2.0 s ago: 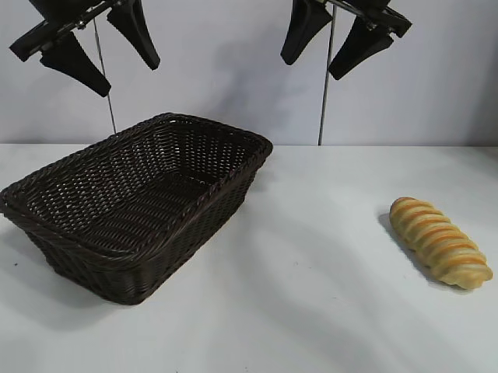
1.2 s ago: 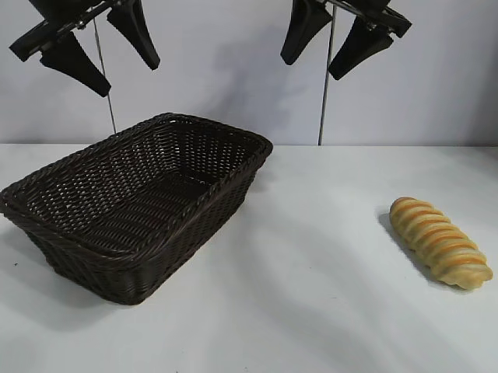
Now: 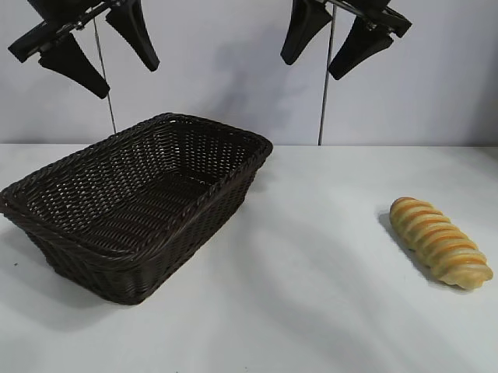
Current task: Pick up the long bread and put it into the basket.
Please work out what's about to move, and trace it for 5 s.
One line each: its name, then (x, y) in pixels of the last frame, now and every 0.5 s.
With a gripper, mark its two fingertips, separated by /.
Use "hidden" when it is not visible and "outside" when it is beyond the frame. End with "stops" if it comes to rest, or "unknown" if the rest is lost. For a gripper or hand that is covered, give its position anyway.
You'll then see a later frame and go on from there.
dark wicker basket: (136, 204) (136, 204) (136, 204) (136, 204) (136, 204) (136, 204) (136, 204) (139, 205) (146, 208) stops
left gripper: (105, 96)/(156, 68) (102, 101)/(153, 74) (105, 104)/(160, 75) (49, 171)/(114, 138) (5, 230)/(75, 177) (14, 246)/(75, 197) (24, 263)/(75, 218) (37, 271)/(71, 234) (53, 261)/(59, 239) stops

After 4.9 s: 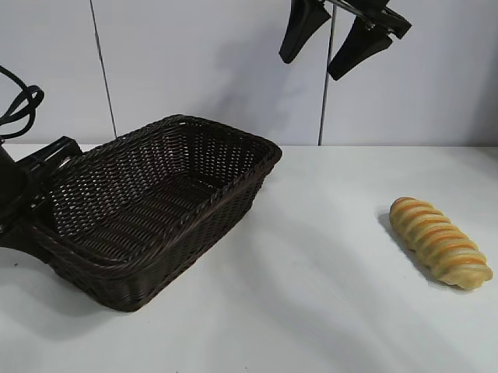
dark wicker basket: (146, 208) (146, 208) (146, 208) (165, 200) (203, 202) (203, 213) (203, 220) stops
left gripper: (53, 262)/(59, 240) (53, 262)/(59, 240) (53, 262)/(59, 240) (57, 230)/(65, 220) (97, 202)/(106, 194) (102, 211)/(112, 203) (97, 217)/(123, 206) (88, 201)/(137, 183) (93, 164)/(143, 139) (97, 126)/(149, 95) (100, 121)/(151, 89)
right gripper: (285, 61)/(333, 77) (285, 61)/(333, 77) (284, 60)/(332, 77) (284, 60)/(332, 77) (284, 60)/(332, 77) (284, 60)/(332, 77) (284, 60)/(332, 77) (284, 60)/(332, 77) (284, 60)/(332, 77) (284, 60)/(332, 77) (323, 104)/(374, 111)

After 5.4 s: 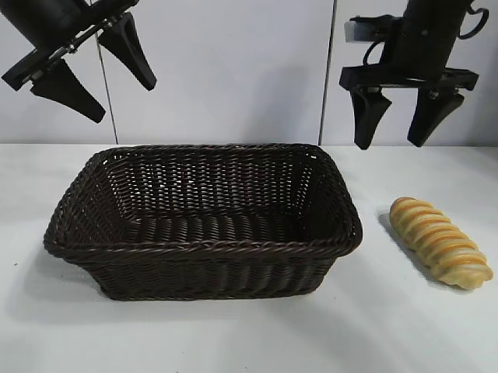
long ridged bread: (440, 243) (439, 244) (439, 244) (439, 245) (422, 195) (405, 142) (358, 108) (257, 141) (214, 180) (199, 204) (172, 226)
right gripper: (362, 148)/(416, 145) (378, 177)/(432, 172) (394, 206)/(449, 200) (409, 236)/(466, 227) (400, 185)/(445, 177) (390, 131)/(422, 124) (347, 96)/(370, 90) (245, 129)/(268, 121) (201, 170)/(224, 159) (229, 144)/(260, 139) (271, 80)/(315, 89)

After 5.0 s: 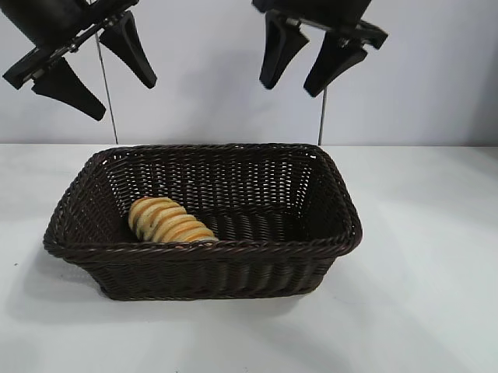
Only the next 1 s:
right gripper: (267, 87)/(311, 95) (285, 56)/(329, 71) (286, 57)/(329, 72)

